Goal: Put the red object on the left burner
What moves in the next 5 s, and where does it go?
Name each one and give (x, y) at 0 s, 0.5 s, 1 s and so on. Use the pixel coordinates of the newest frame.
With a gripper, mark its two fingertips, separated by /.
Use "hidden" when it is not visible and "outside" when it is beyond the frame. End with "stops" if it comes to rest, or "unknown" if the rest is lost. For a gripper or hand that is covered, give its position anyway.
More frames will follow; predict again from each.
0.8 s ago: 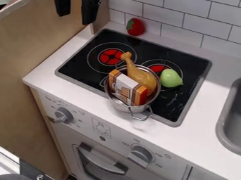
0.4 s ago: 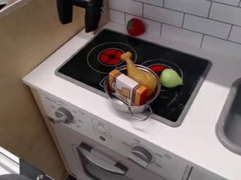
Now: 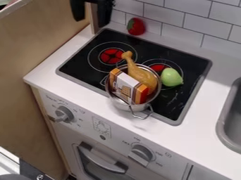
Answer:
black robot gripper: (79, 20)/(103, 26) (84, 40)/(105, 44) (88, 49)/(108, 51) (90, 40)/(111, 42) (92, 31)/(114, 33) (95, 29)/(117, 30) (103, 31)/(125, 33) (118, 18)/(132, 22) (126, 16)/(139, 22) (132, 22)/(143, 29) (132, 23)/(145, 31)

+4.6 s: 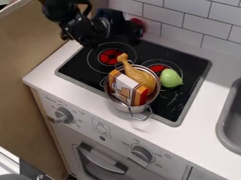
red toy strawberry: (136, 27) (136, 27) (137, 27) (138, 27) (135, 24) (129, 18) (116, 16) (103, 16) (94, 25) (88, 37) (87, 47)
black robot gripper: (133, 24)/(143, 32) (132, 23)/(146, 30) (131, 21)/(148, 29) (130, 20)/(150, 28) (125, 22)/(147, 28) (118, 21)/(141, 25) (105, 20)/(127, 25) (91, 20)/(113, 28) (83, 27)/(104, 36) (76, 39)/(98, 48) (75, 50)/(96, 59)

